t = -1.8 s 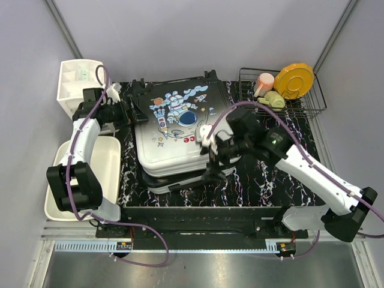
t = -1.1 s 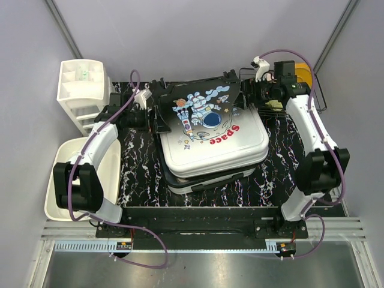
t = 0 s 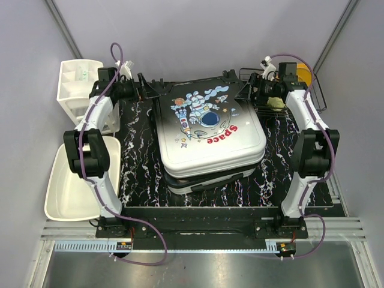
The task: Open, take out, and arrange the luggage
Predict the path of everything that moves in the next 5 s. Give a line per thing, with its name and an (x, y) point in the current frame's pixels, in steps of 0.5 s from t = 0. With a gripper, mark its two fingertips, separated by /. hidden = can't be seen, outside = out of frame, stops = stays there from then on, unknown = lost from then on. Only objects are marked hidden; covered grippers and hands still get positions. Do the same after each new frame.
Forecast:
space-print suitcase: (208, 133) (201, 144) (205, 148) (232, 151) (267, 155) (280, 155) (284, 154) (286, 154) (286, 154) (288, 154) (290, 154)
robot's left gripper: (148, 98)/(159, 95) (149, 128)/(159, 126) (160, 137)/(171, 137) (184, 143)/(196, 144) (214, 154)/(226, 154) (230, 151)/(240, 152) (179, 124)/(189, 124) (155, 131)/(165, 128) (157, 134)/(165, 129) (174, 139)/(181, 134) (196, 134)/(203, 130)
robot's right gripper: (235, 99)/(245, 102) (238, 121)/(248, 122) (243, 129)/(254, 130) (266, 123)/(279, 127) (288, 116)/(308, 120) (274, 96)/(295, 94) (226, 132)/(237, 115) (216, 147)/(217, 140) (226, 152)/(226, 146) (229, 150)/(229, 144) (235, 144)/(234, 138)

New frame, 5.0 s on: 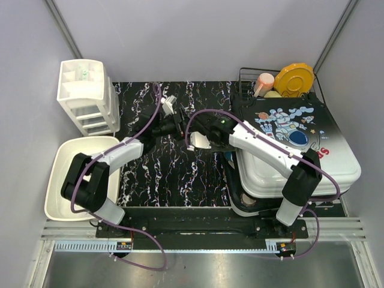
space-print suitcase: (290, 154) (289, 154) (288, 153) (287, 153) (286, 153) (286, 153) (287, 153) (288, 150) (291, 147) (292, 145) (294, 144)
robot's left gripper: (197, 134)/(204, 130) (216, 148)/(222, 145) (226, 143)/(227, 143) (223, 148)/(224, 148) (210, 144)/(218, 140) (212, 150)/(222, 146) (218, 151)/(230, 146) (221, 146)/(234, 142) (247, 114)/(260, 113) (264, 99)/(275, 101) (267, 96)/(276, 100)
robot's right gripper: (235, 145)/(235, 138) (236, 134)/(236, 128) (243, 128)/(244, 121) (248, 126)/(250, 114) (223, 141)/(225, 128) (230, 150)/(230, 140) (230, 145)/(231, 132) (229, 140)/(236, 116) (227, 156)/(228, 132) (233, 172)/(232, 158) (265, 142)/(266, 133)

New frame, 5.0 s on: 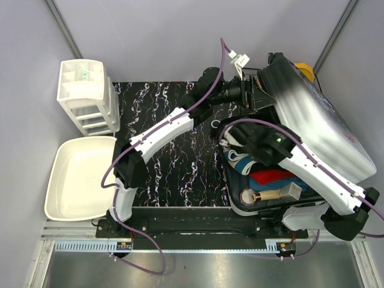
space-print suitcase: (294, 144) (301, 139) (307, 135) (312, 133) (314, 133) (311, 134) (302, 139) stops
black drawstring garment: (265, 137) (265, 137) (265, 137) (265, 137) (265, 137) (261, 136) (249, 134) stops
teal and cream towel: (245, 156) (245, 156) (245, 156) (245, 156) (245, 156) (239, 153) (227, 144) stops
folded black garment: (270, 156) (270, 156) (270, 156) (270, 156) (270, 156) (263, 154) (246, 150) stops
robot's left gripper: (266, 96)/(276, 101) (245, 106)/(257, 110) (210, 140)/(225, 141) (206, 145)/(221, 146) (215, 146)/(224, 147) (210, 141)/(210, 141) (195, 133)/(201, 133) (168, 115)/(185, 120) (152, 121)/(169, 127) (108, 144)/(126, 146) (109, 164)/(126, 164)
robot's right gripper: (272, 139)/(274, 130) (318, 138)/(327, 124) (329, 134)/(345, 116) (362, 129)/outside (375, 126)/outside (379, 126)/outside (377, 131)/outside (350, 131)/(377, 112) (336, 131)/(361, 112) (283, 133)/(300, 117) (263, 144)/(276, 130)

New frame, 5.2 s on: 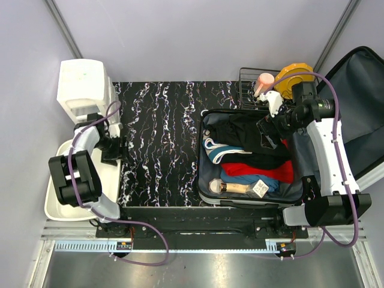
white plastic tub: (83, 178) (132, 161) (148, 155) stops
black drawstring garment: (248, 134) (248, 134) (248, 134) (248, 134) (248, 134) (249, 134) (249, 130) (237, 119) (205, 117) (171, 124) (150, 134)
robot's left gripper: (117, 165)/(130, 163) (171, 151)/(181, 148) (180, 133)/(193, 129) (183, 123)/(195, 122) (211, 129)/(222, 126) (215, 134)/(223, 132) (227, 122)/(227, 121) (222, 107)/(222, 107) (180, 104)/(181, 104) (150, 115)/(150, 115) (138, 145)/(139, 145)
robot's right gripper: (263, 145)/(276, 131) (263, 143)/(277, 130) (245, 136)/(257, 123) (227, 139)/(240, 126) (241, 126)/(257, 119) (238, 129)/(246, 126) (241, 113)/(241, 113) (231, 91)/(231, 91) (193, 85)/(193, 85) (149, 99)/(149, 99) (132, 127)/(132, 127)

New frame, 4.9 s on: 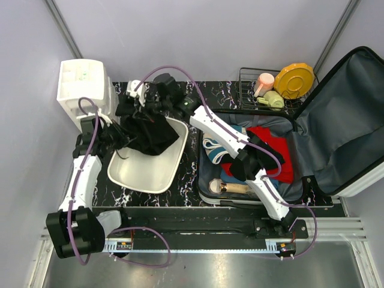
black drawstring garment: (149, 131) (154, 143) (152, 155) stops
teal and cream towel: (226, 143) (226, 143) (226, 143) (226, 143) (226, 143) (226, 143) (226, 142) (226, 141) (226, 139) (224, 134) (213, 113)
robot's left gripper: (136, 136)/(136, 136) (141, 150)/(144, 148) (124, 160)/(137, 154) (116, 141)/(129, 145) (139, 158)/(148, 164) (152, 150)/(162, 155) (150, 142)/(161, 146) (145, 141)/(156, 144) (141, 141)/(153, 143) (137, 141)/(149, 141) (133, 139)/(145, 138)
robot's right gripper: (134, 116)/(134, 116) (134, 142)/(134, 142) (146, 161)/(145, 160) (143, 150)/(143, 140) (203, 123)/(211, 110) (220, 156)/(222, 138) (220, 158)/(219, 142) (218, 145)/(218, 143) (218, 149)/(219, 142) (217, 137)/(217, 137) (212, 110)/(212, 110)

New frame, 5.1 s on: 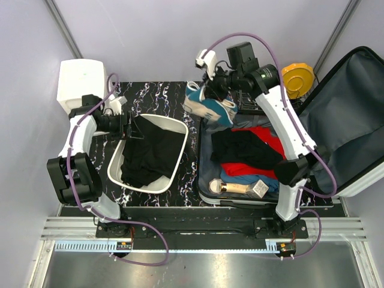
white plastic tub: (148, 154) (148, 154) (148, 154) (148, 154) (150, 150) (154, 144) stops
black drawstring garment: (151, 154) (151, 154) (151, 154) (151, 154) (152, 151) (154, 146) stops
teal and cream towel: (209, 105) (173, 126) (160, 143) (161, 144) (164, 139) (166, 133) stops
robot's left gripper: (131, 138)/(143, 137) (119, 141)/(130, 136) (119, 145)/(129, 140) (136, 153)/(145, 157) (147, 156)/(156, 156) (150, 139)/(159, 145) (183, 136)/(188, 147) (207, 141)/(210, 154) (214, 137)/(218, 149) (218, 137)/(221, 150) (228, 144)/(228, 159)
robot's right gripper: (204, 96)/(204, 96) (160, 113)/(160, 113) (150, 159)/(153, 143) (188, 116)/(196, 100) (243, 150)/(252, 137) (251, 166)/(258, 155) (253, 145)/(253, 145) (257, 148)/(261, 141) (255, 160)/(258, 154) (260, 142)/(260, 142) (263, 144)/(263, 144)

